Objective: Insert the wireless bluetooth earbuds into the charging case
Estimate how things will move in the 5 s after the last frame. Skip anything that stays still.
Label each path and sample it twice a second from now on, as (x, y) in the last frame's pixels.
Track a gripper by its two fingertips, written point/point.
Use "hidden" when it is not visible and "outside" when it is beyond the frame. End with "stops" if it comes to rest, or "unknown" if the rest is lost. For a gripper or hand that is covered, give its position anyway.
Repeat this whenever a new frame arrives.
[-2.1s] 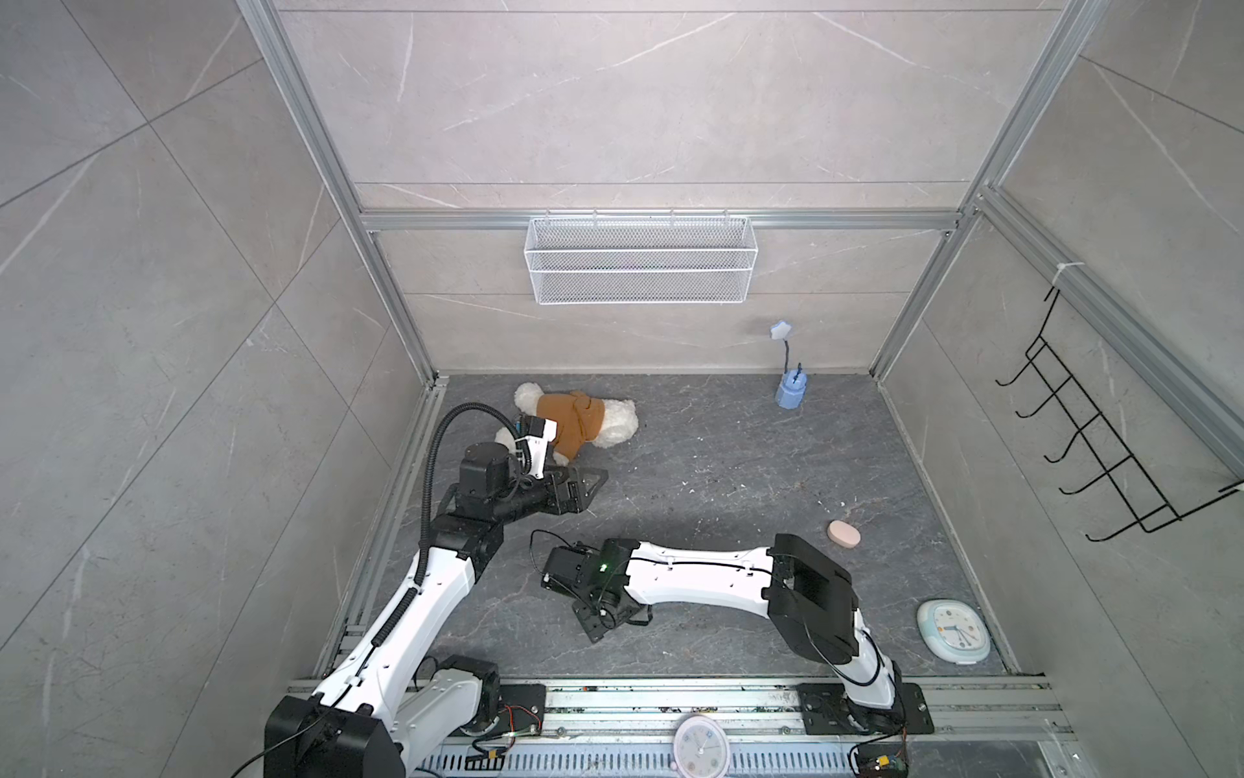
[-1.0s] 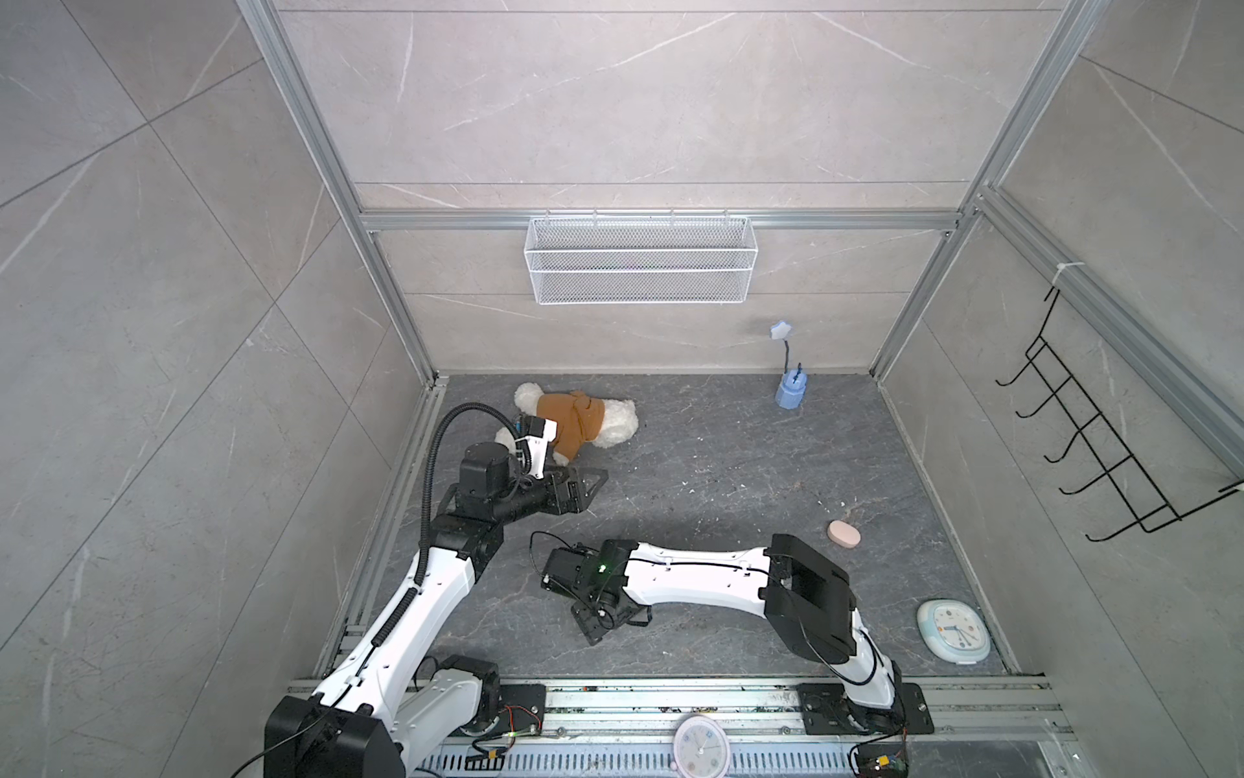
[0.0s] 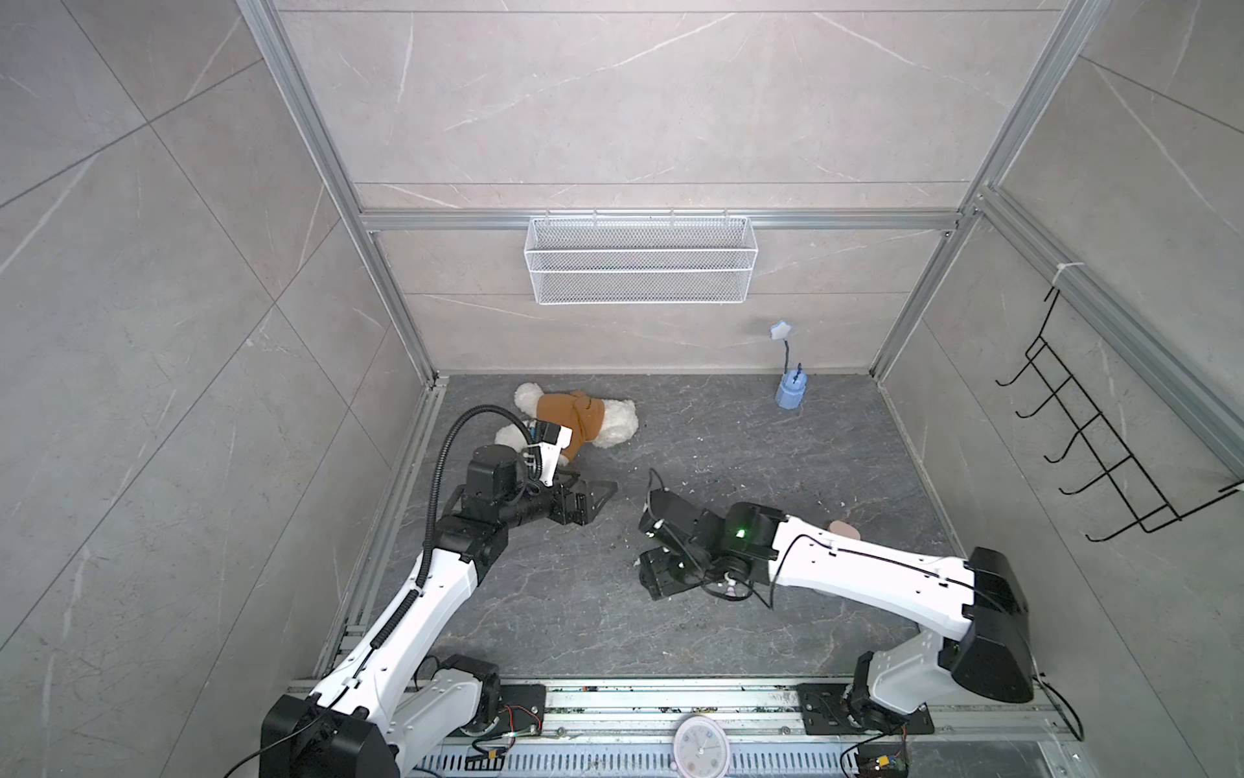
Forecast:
left gripper: (618, 486)/(603, 480) (650, 529)/(627, 519) (665, 548)/(643, 535) (674, 561)/(654, 542) (679, 560)/(660, 538) (680, 555)/(661, 535) (679, 552)/(663, 534) (680, 550)/(665, 533) (682, 550)/(667, 533) (685, 550)/(671, 533) (692, 549)/(679, 530)
right gripper: (653, 599)/(645, 570) (685, 551)/(669, 537) (681, 543)/(660, 524) (677, 539)/(657, 521) (675, 539)/(657, 521) (674, 539)/(657, 522) (674, 539)/(657, 523) (676, 540)/(658, 522) (684, 538)/(666, 512) (699, 533)/(680, 500) (735, 522)/(708, 505)

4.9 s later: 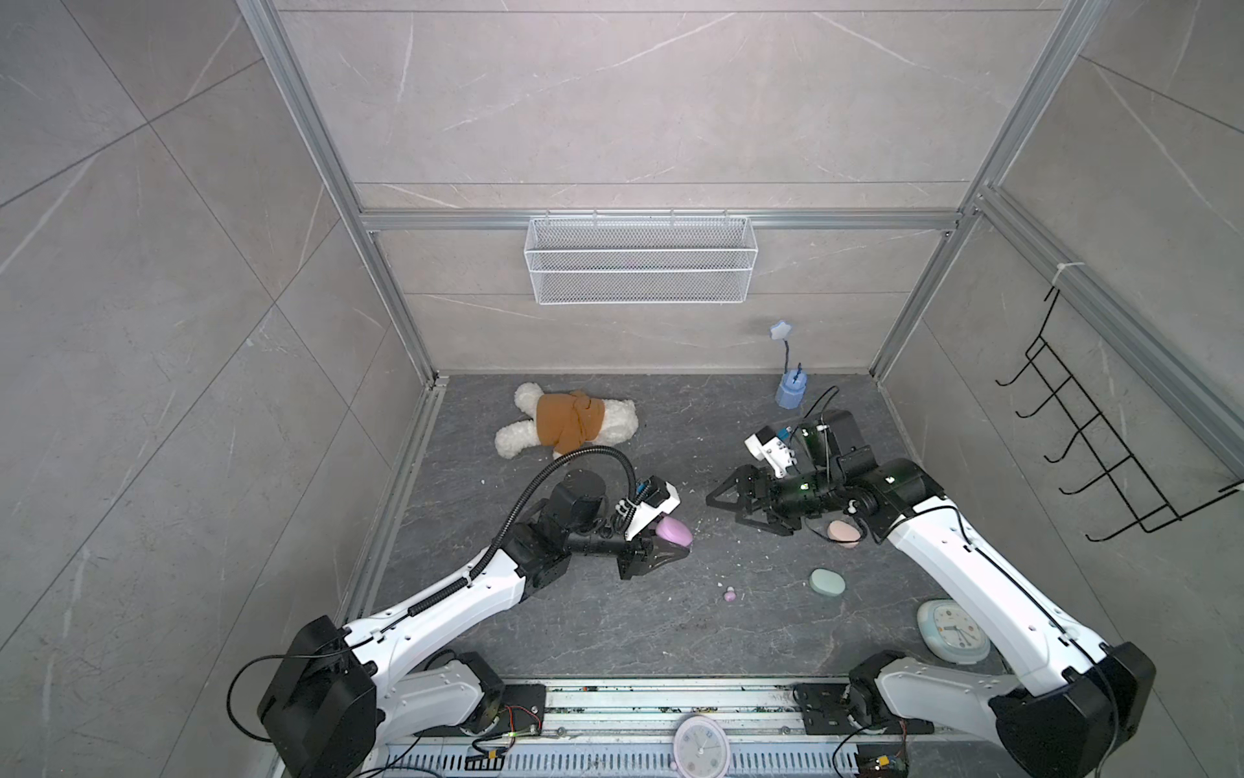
pink charging case: (673, 531) (688, 521) (690, 523) (690, 525) (690, 529) (690, 528) (677, 534) (659, 537) (649, 539) stops
left gripper: (690, 550)/(676, 531) (706, 543)/(694, 523) (707, 548)/(696, 527) (707, 552)/(696, 531) (707, 556)/(696, 537) (707, 561)/(694, 539) (695, 562)/(681, 543) (678, 564)/(664, 547) (670, 564)/(655, 548) stops
right gripper: (735, 519)/(706, 502) (735, 539)/(723, 527) (711, 548)/(700, 537) (702, 550)/(688, 539) (707, 533)/(696, 519) (712, 524)/(702, 512) (725, 535)/(712, 523) (731, 581)/(712, 566) (721, 593)/(702, 579) (722, 594)/(692, 575) (718, 585)/(685, 566)

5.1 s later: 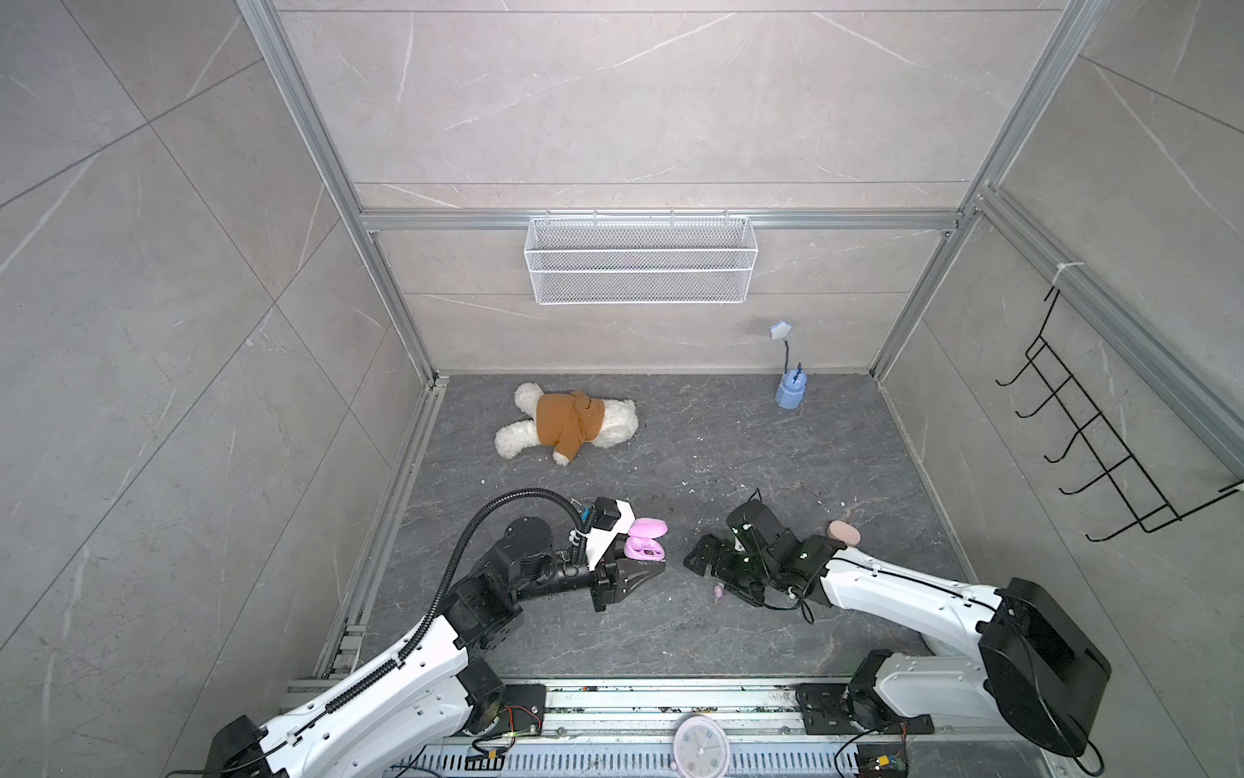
right gripper: (717, 583)/(684, 564) (713, 585)/(684, 568) (717, 590)/(699, 586) (712, 593)/(694, 587) (702, 592)/(680, 583) (711, 585)/(686, 574) (711, 584)/(684, 575) (710, 583)/(682, 576) (703, 582)/(676, 575) (703, 580)/(681, 573) (706, 582)/(686, 574)

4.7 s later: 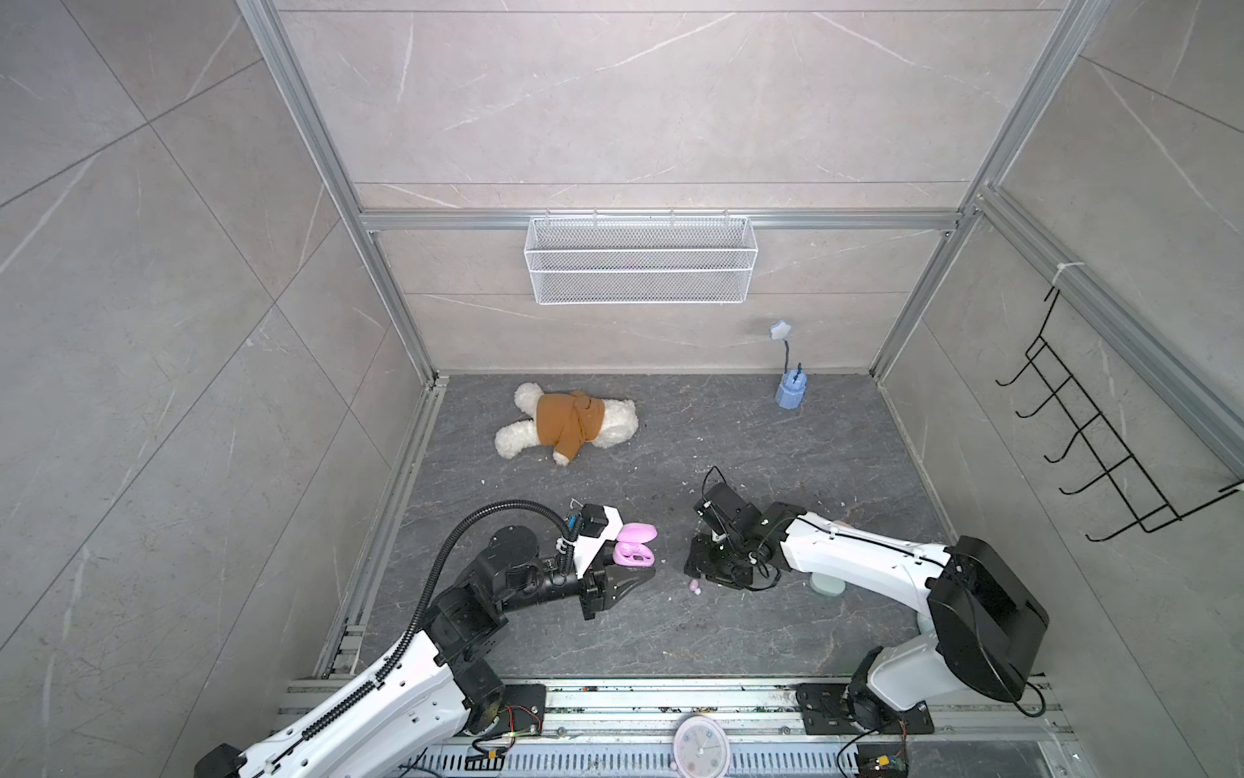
pink charging case: (634, 545) (632, 545) (632, 545) (632, 545) (632, 545) (632, 545) (633, 543) (651, 518) (673, 486) (694, 480) (713, 484)
first pink earbud: (696, 585) (696, 585) (696, 585) (696, 586) (696, 587) (696, 587) (696, 587) (711, 562) (731, 531) (735, 494) (729, 494)
left gripper: (655, 570)/(640, 554) (654, 571)/(638, 554) (653, 572)/(638, 554) (653, 572)/(638, 554) (653, 572)/(638, 554) (653, 572)/(638, 554) (655, 570)/(639, 553) (672, 545)/(657, 527) (692, 513)/(678, 496) (713, 510)/(700, 490) (733, 515)/(719, 496)
right gripper: (706, 580)/(686, 572) (706, 584)/(686, 576) (704, 587)/(686, 579) (703, 587)/(685, 580) (701, 588)/(684, 582) (700, 589)/(686, 583) (700, 589)/(688, 583) (714, 563)/(704, 555) (733, 531)/(723, 519) (737, 494)/(729, 482) (731, 494)/(723, 482)

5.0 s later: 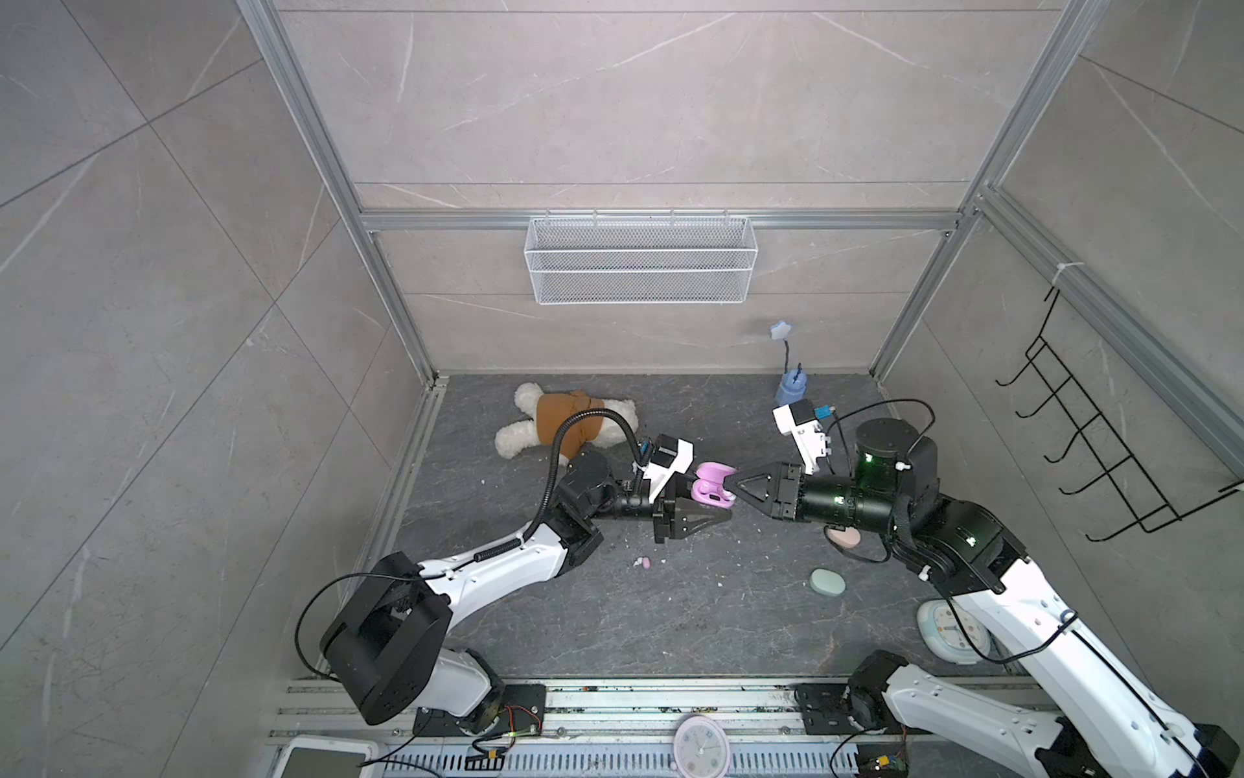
pink charging case: (713, 484) (717, 487) (720, 487) (721, 486) (721, 485) (721, 483) (721, 486) (718, 490) (676, 498) (629, 514) (597, 525)
first pink earbud: (729, 494) (729, 497) (730, 500) (730, 502) (728, 502) (727, 501) (727, 502) (725, 505) (684, 510) (639, 526) (608, 535)
left gripper: (733, 515)/(719, 496) (736, 518)/(722, 499) (738, 519)/(724, 500) (739, 519)/(725, 500) (739, 518)/(725, 499) (739, 516)/(725, 497) (740, 517)/(725, 498) (737, 519)/(723, 500) (697, 527)/(682, 509) (654, 541)/(637, 526) (625, 551)/(606, 537)
right gripper: (731, 494)/(723, 482) (732, 495)/(724, 484) (733, 497)/(725, 486) (732, 499)/(724, 488) (730, 498)/(721, 486) (728, 496)/(718, 481) (729, 496)/(717, 480) (737, 498)/(727, 484) (732, 514)/(719, 500) (690, 566)/(674, 554) (660, 585)/(646, 557)

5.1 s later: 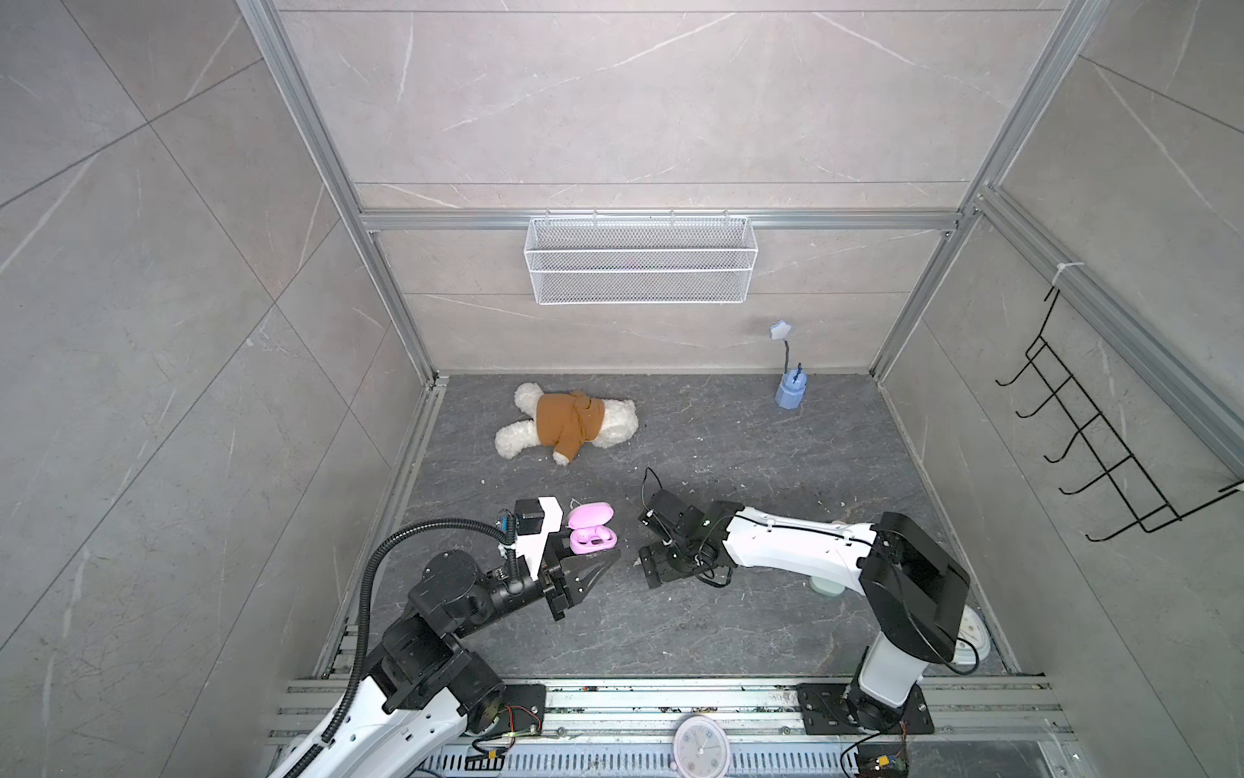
right gripper: (655, 587)/(641, 554) (649, 589)/(634, 557) (649, 589)/(632, 558) (655, 582)/(637, 553) (659, 572)/(641, 543) (652, 558)/(639, 529) (653, 559)/(636, 538) (655, 560)/(634, 545) (654, 560)/(633, 545) (653, 560)/(632, 546) (664, 548)/(649, 536)

